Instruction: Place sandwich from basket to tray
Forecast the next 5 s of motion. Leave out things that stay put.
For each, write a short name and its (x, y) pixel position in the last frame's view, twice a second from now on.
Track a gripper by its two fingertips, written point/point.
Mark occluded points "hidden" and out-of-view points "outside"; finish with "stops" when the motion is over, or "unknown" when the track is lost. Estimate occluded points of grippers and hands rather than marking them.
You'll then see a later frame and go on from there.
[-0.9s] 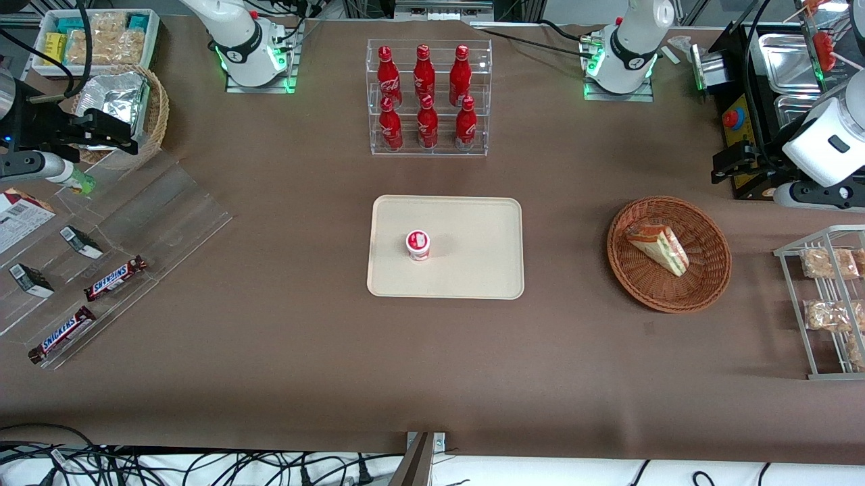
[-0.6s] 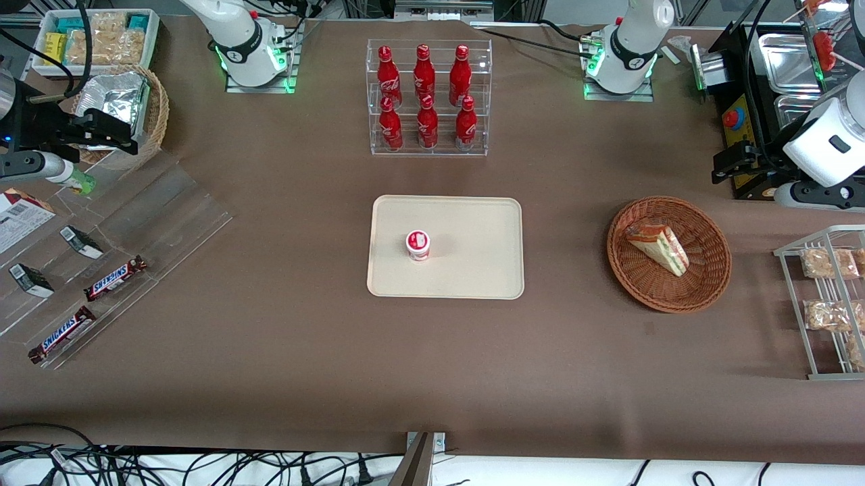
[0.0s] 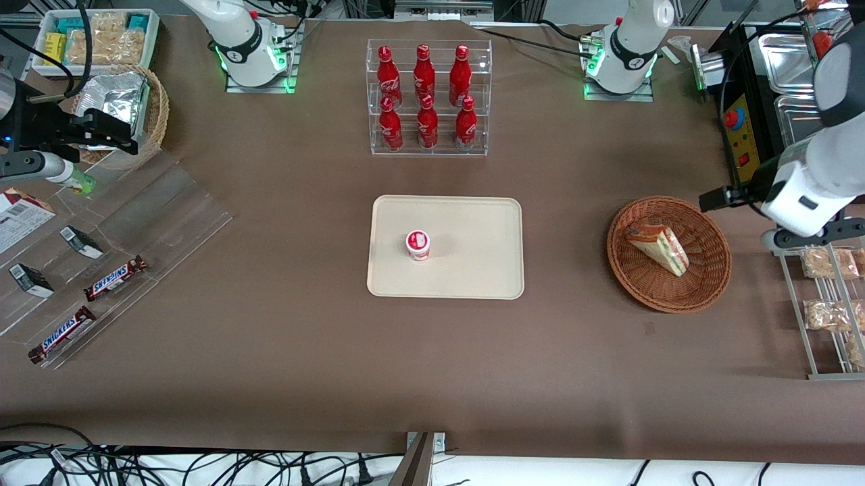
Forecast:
wrapped triangular sandwich: (660, 248) (660, 248) (660, 248) (660, 248) (660, 248) (660, 248) (666, 246) (676, 240) (679, 229) (650, 217) (571, 215)
gripper: (704, 205)/(754, 197) (681, 240)/(718, 218) (675, 253)/(704, 229) (657, 257)/(682, 233) (646, 258)/(669, 235) (656, 254)/(668, 243) (664, 248)/(669, 243) (677, 242)/(684, 238) (688, 234)/(696, 230) (652, 212)/(661, 211) (570, 207)/(579, 208)

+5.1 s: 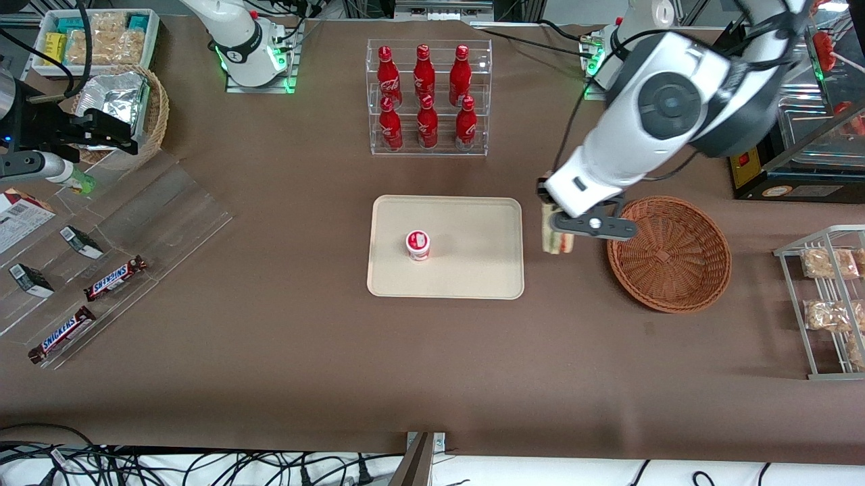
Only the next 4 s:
wrapped triangular sandwich: (558, 216) (512, 232) (490, 239) stops
gripper: (556, 207)/(565, 208) (498, 225)/(506, 226) (480, 231)/(487, 231) (480, 234)/(486, 234) (467, 236)/(497, 235) (501, 249)/(542, 238) (562, 238)/(605, 216) (612, 228)/(658, 209) (702, 205)/(755, 197)

